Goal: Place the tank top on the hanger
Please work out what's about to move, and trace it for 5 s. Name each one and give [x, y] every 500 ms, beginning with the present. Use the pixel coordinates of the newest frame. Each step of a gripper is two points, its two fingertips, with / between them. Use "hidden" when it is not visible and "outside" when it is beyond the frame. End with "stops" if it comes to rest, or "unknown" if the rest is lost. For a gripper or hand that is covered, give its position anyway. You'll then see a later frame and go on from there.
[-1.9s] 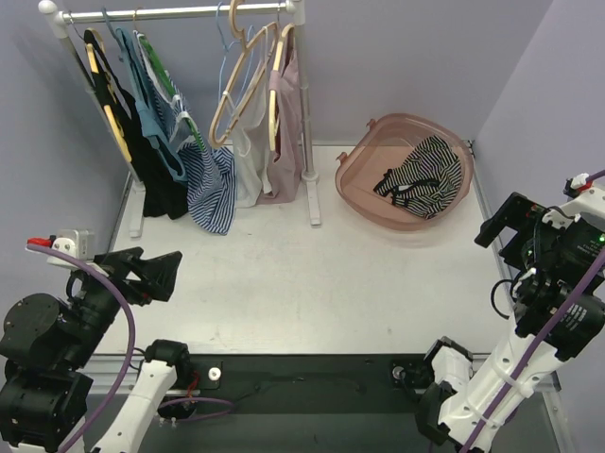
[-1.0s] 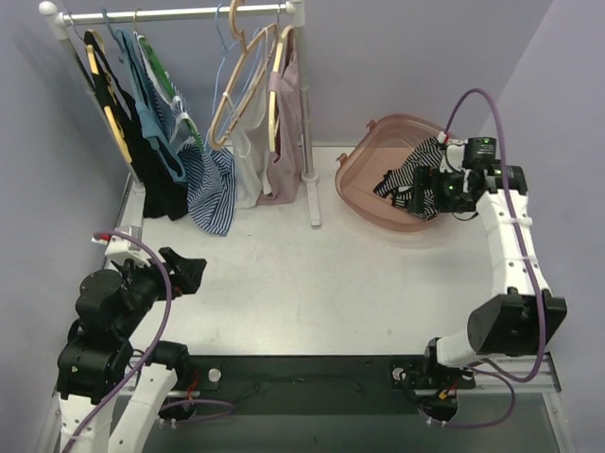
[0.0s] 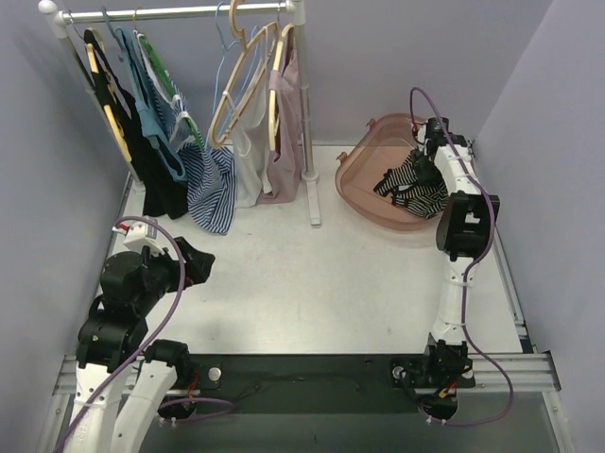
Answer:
black-and-white striped tank top: [423, 178] [422, 182] [409, 177] [394, 181] [352, 225] [307, 264] [305, 258] stops
robot's left gripper: [183, 262]/[212, 255] [185, 260]/[213, 254] [199, 255]/[221, 250] [213, 244]/[230, 248] [218, 251]/[233, 258] [230, 258]/[243, 259] [271, 300]/[291, 302] [299, 310]/[323, 310] [312, 311]/[324, 310] stops
robot's right gripper: [426, 185]/[439, 181] [431, 186]/[434, 185] [426, 148]/[430, 147] [420, 118]/[425, 117] [369, 184]/[372, 182] [324, 217]/[326, 215] [338, 218]/[358, 203] [351, 278]/[358, 252] [347, 269]/[357, 244] [349, 265]/[360, 243] [346, 261]/[355, 247]

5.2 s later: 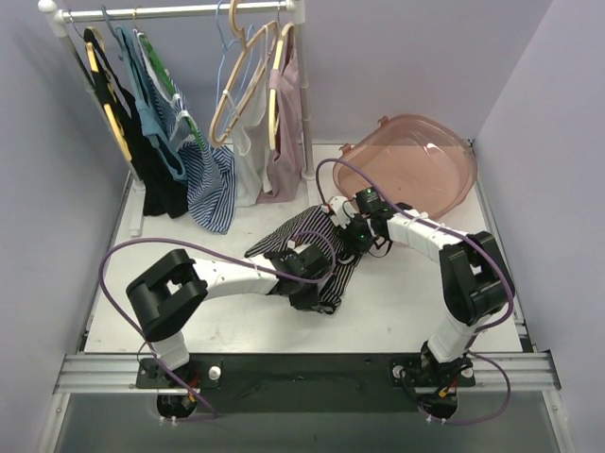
black-and-white striped tank top: [306, 256] [317, 242] [335, 244] [377, 253] [344, 306] [342, 308] [338, 303] stops
robot's left gripper: [314, 310]/[316, 310] [300, 294]/[300, 294] [297, 251]/[297, 251] [281, 206]/[281, 206] [292, 274]/[292, 274] [282, 268]/[290, 266] [223, 200]/[248, 202] [205, 105]/[225, 97] [198, 83]/[213, 77] [208, 91]/[220, 87] [220, 99]/[227, 98]
robot's right gripper: [350, 253]/[354, 248] [355, 218]/[357, 215] [380, 185]/[382, 181] [449, 170]/[454, 166] [375, 231]/[378, 229] [370, 243]/[377, 237] [377, 232]/[400, 218] [380, 248]/[398, 240] [380, 260]/[393, 257] [383, 260]/[396, 257] [384, 260]/[397, 257]

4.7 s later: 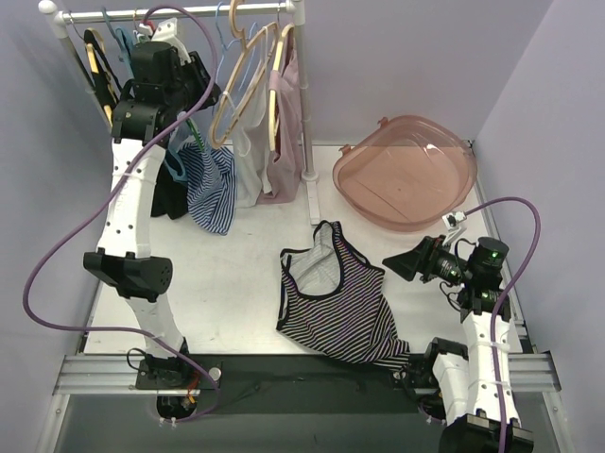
light blue wire hanger: [231, 81] [227, 79] [220, 78] [205, 85] [187, 115] [180, 149] [239, 199] [308, 252] [354, 300] [360, 303] [362, 304]
robot's left gripper: [209, 93]/[220, 90] [223, 100]/[223, 100] [219, 94]/[219, 94] [199, 93]/[199, 93] [185, 135]/[185, 135] [168, 201]/[168, 201] [228, 225]/[228, 225] [273, 274]/[273, 274] [323, 310]/[323, 310] [325, 313]/[325, 313] [325, 317]/[325, 317]
robot's right gripper: [384, 260]/[397, 258] [384, 260]/[397, 258] [386, 259]/[398, 257] [388, 258]/[401, 256] [391, 258]/[404, 256] [396, 259]/[414, 240] [392, 283]/[404, 250] [392, 287]/[402, 250] [388, 304]/[396, 269] [384, 311]/[391, 278] [375, 283]/[385, 270]

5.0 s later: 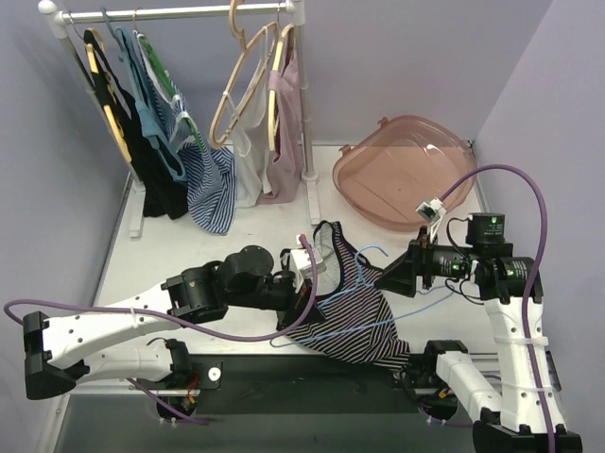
light blue wire hanger: [362, 304] [371, 303] [393, 288] [399, 276] [394, 269] [389, 262] [378, 256] [358, 257] [343, 254] [341, 255] [343, 261]
robot's left gripper: [325, 317]/[325, 317] [325, 318]/[325, 318] [289, 270]/[301, 278] [268, 271]/[285, 268] [274, 268]/[284, 266] [276, 265]/[285, 264] [281, 256]/[281, 256] [284, 254]/[284, 254] [297, 249]/[297, 249] [263, 238]/[288, 249] [262, 252]/[274, 284]
robot's right gripper: [375, 283]/[385, 270] [374, 300]/[374, 298] [395, 281]/[396, 278] [397, 269]/[399, 266] [392, 259]/[395, 257] [388, 256]/[390, 254] [378, 249]/[380, 247] [359, 245]/[361, 243] [345, 249]/[346, 248] [343, 245]/[344, 244] [349, 254]/[349, 252]

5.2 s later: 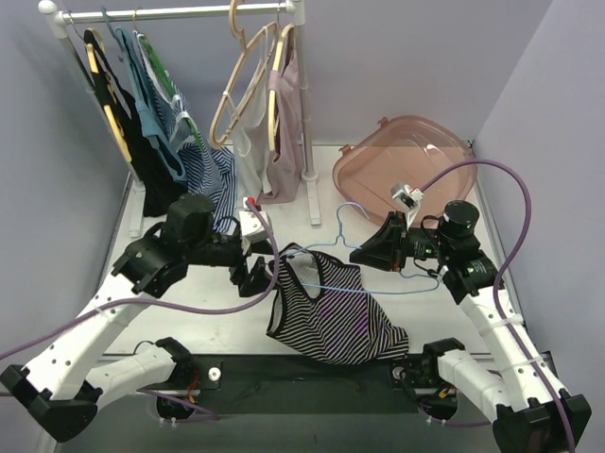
black-and-white striped tank top: [331, 312] [331, 313] [330, 315] [327, 316] [321, 317] [316, 318] [314, 317] [313, 315] [312, 316] [310, 314] [314, 302]
light blue wire hanger: [344, 263] [340, 269] [336, 268] [327, 263] [313, 257] [291, 256] [270, 246] [254, 241] [247, 245] [241, 243] [253, 241]
robot's left gripper: [275, 252]/[281, 284] [292, 260]/[293, 274] [291, 282]/[291, 282] [285, 276]/[285, 276] [274, 272]/[274, 272] [262, 280]/[262, 280] [252, 274]/[252, 274] [243, 270]/[243, 270] [238, 275]/[238, 275] [233, 276]/[233, 276] [240, 278]/[240, 278]
robot's right gripper: [350, 258]/[350, 255] [347, 264]/[347, 261] [344, 264]/[344, 262] [341, 262]/[342, 257] [359, 223]/[373, 216] [352, 234]/[366, 228] [332, 287]/[342, 269] [298, 288]/[309, 266] [284, 272]/[294, 259] [288, 267]/[290, 265] [312, 238]/[314, 237]

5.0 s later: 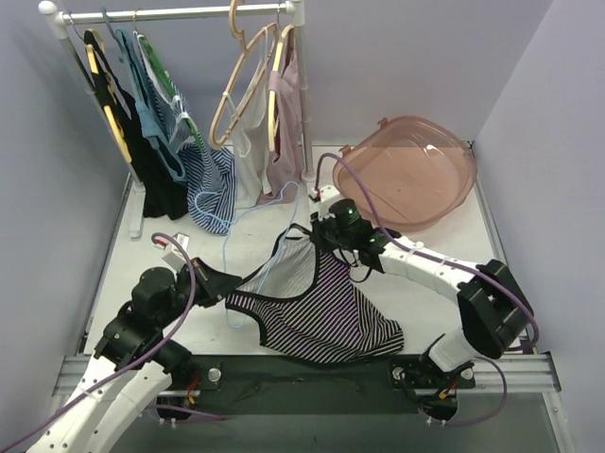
black-and-white striped tank top: [314, 302] [321, 302] [323, 311] [324, 314] [324, 312] [324, 311] [324, 303] [322, 296] [313, 288] [284, 280] [256, 273]
light blue wire hanger: [251, 241] [271, 246] [273, 258] [274, 266] [274, 265] [276, 263] [283, 263] [287, 258] [272, 238] [262, 217] [224, 205]
robot's left gripper: [240, 277]/[240, 277] [255, 276]/[255, 276] [256, 288]/[256, 288] [256, 294]/[256, 294] [256, 294]/[256, 294] [256, 294]/[256, 294] [260, 293]/[260, 293] [261, 284]/[261, 284] [249, 265]/[249, 265] [224, 252]/[224, 252] [199, 242]/[199, 242]
robot's right gripper: [312, 238]/[314, 237] [338, 229]/[341, 228] [340, 259]/[342, 259] [330, 269]/[338, 267] [322, 261]/[332, 259] [332, 257]/[334, 256] [360, 227]/[362, 227] [366, 213]/[368, 213] [347, 218]/[349, 216] [362, 226]/[382, 206] [375, 243]/[394, 218]

